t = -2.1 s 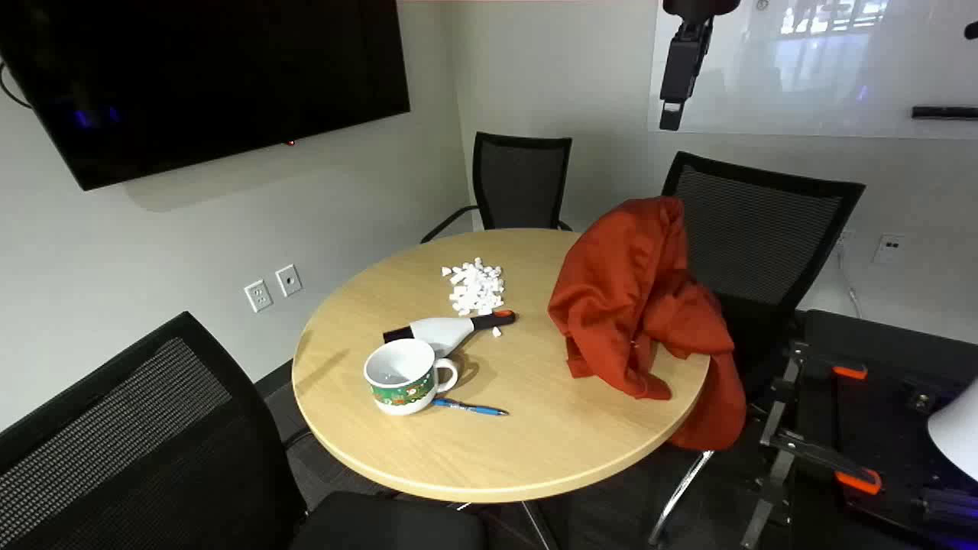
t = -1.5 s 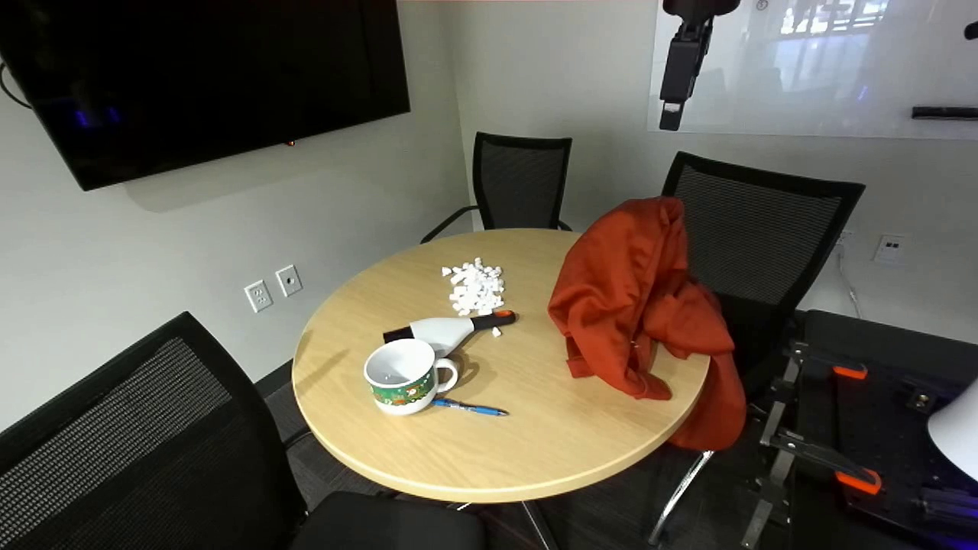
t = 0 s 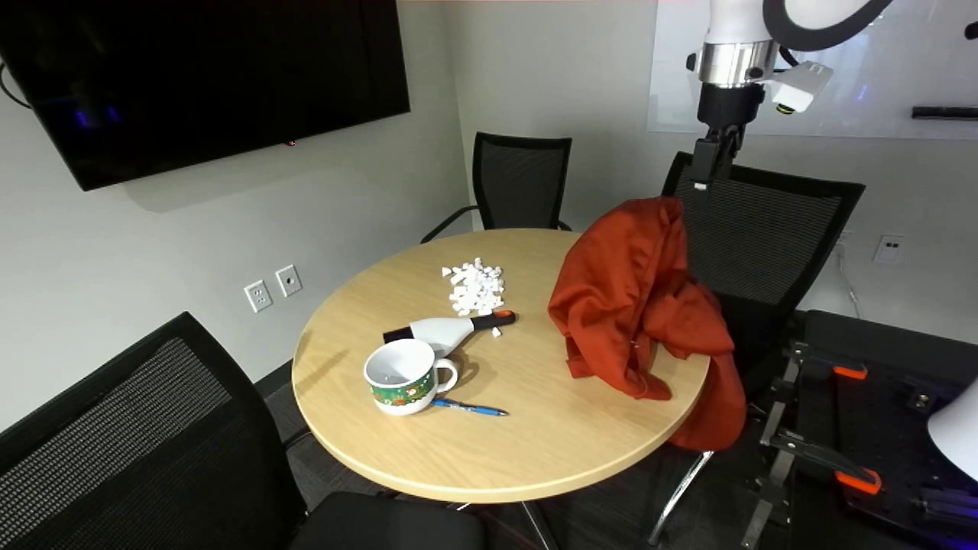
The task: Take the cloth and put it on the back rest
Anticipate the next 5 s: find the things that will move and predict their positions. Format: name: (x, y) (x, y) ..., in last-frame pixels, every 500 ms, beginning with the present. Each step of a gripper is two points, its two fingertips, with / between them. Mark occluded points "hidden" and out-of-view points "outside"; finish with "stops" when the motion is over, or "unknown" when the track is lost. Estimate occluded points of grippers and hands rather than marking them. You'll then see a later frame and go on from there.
gripper: (717, 180)/(699, 201) (735, 220)/(720, 242) (730, 231)/(715, 253) (727, 230)/(727, 256) (718, 235)/(724, 260) (678, 241)/(694, 268) (657, 265)/(679, 289) (655, 263)/(669, 279) (660, 268)/(662, 270) (675, 237)/(676, 238) (723, 167)/(724, 169)

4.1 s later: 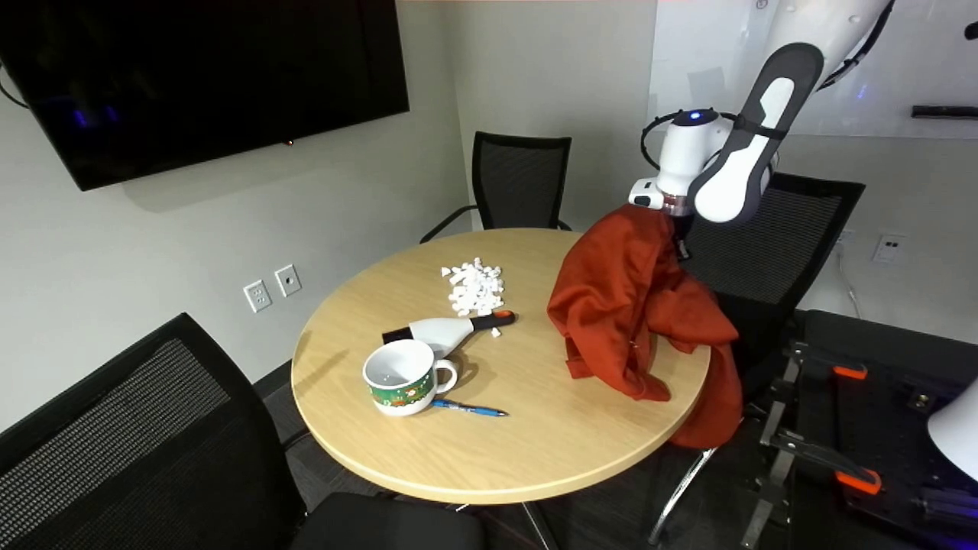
red hoodie: (646, 307) (655, 302) (664, 297) (674, 290) (694, 270) (711, 242) (719, 230) (725, 213) (733, 183) (754, 158) (777, 158)
gripper: (660, 268)/(662, 270) (687, 214)/(688, 216) (730, 157)/(730, 159) (730, 153)/(731, 155) (752, 95)/(752, 98) (774, 52)/(773, 55) (787, 28)/(787, 31) (786, 29)/(785, 31) outside outside outside

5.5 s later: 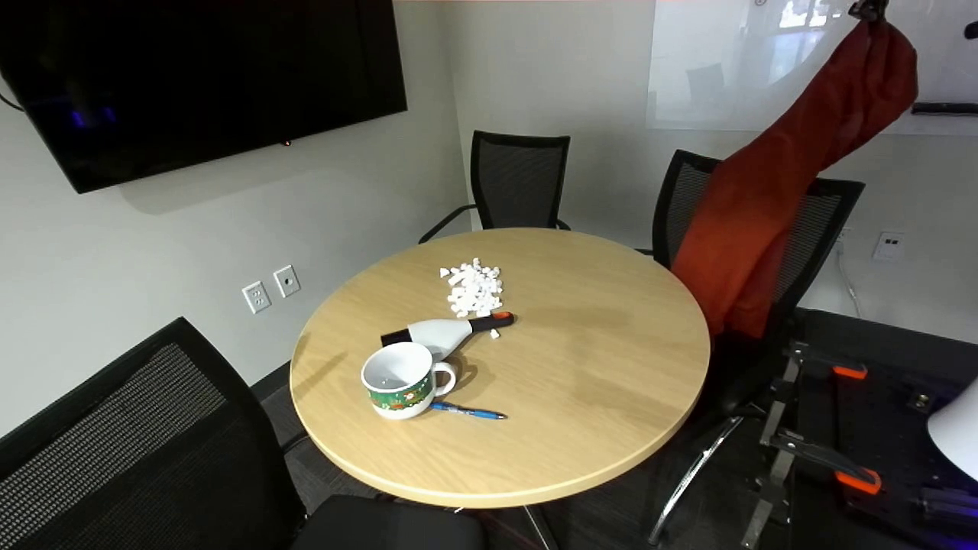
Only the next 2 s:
red hoodie: (784, 176) (763, 210) (744, 240) stops
gripper: (876, 21)/(874, 23) (876, 26)/(859, 45) outside/(829, 18) outside/(775, 7) (733, 38)/(740, 58)

